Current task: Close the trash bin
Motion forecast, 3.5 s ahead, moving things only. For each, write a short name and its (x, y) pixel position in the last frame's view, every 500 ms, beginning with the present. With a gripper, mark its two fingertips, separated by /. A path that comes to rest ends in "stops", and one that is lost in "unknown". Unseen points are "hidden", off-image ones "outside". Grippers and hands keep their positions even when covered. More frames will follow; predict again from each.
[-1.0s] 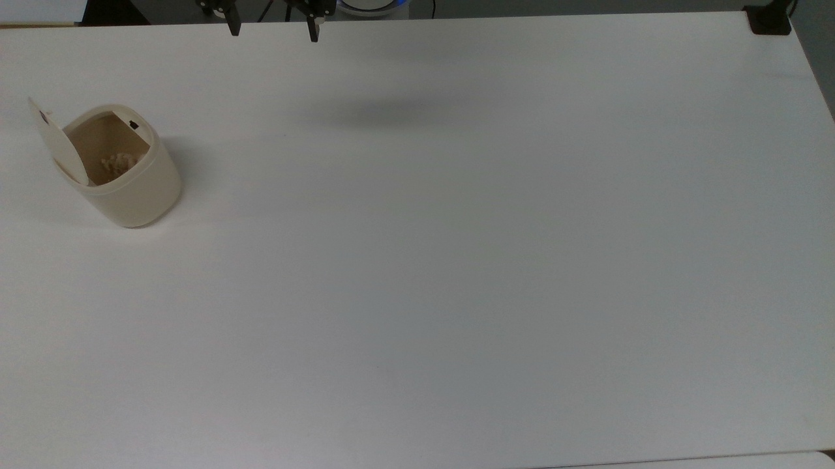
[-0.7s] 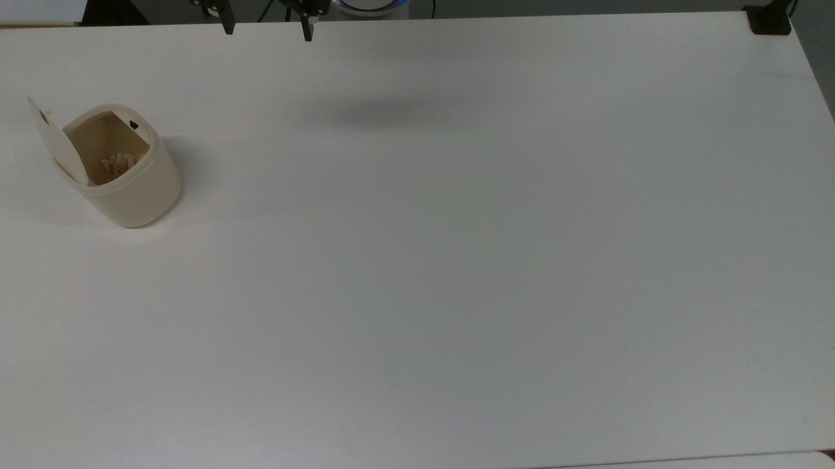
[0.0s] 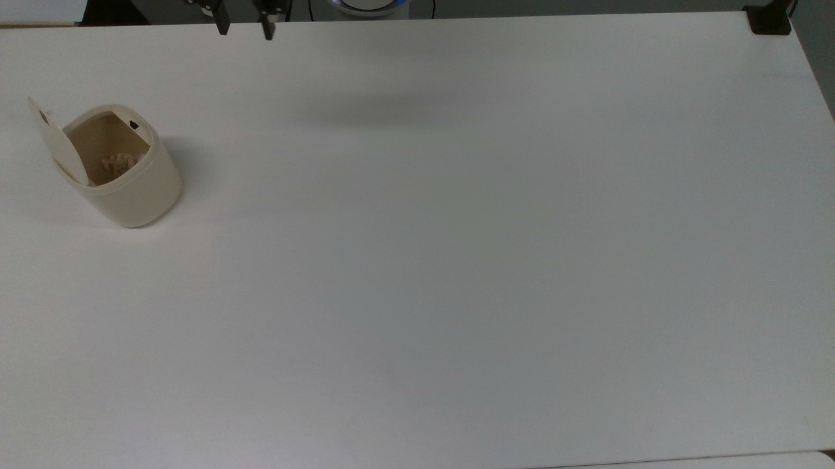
cream trash bin lid: (59, 142) (59, 142) (60, 142) (61, 144) (90, 146) (102, 147) stops
gripper: (220, 32)/(263, 37) (118, 74)/(119, 74) (7, 123)/(8, 124) (21, 134)/(21, 134) (75, 130)/(75, 131) (96, 142)/(96, 142) (102, 119)/(107, 122) (258, 62)/(319, 65)

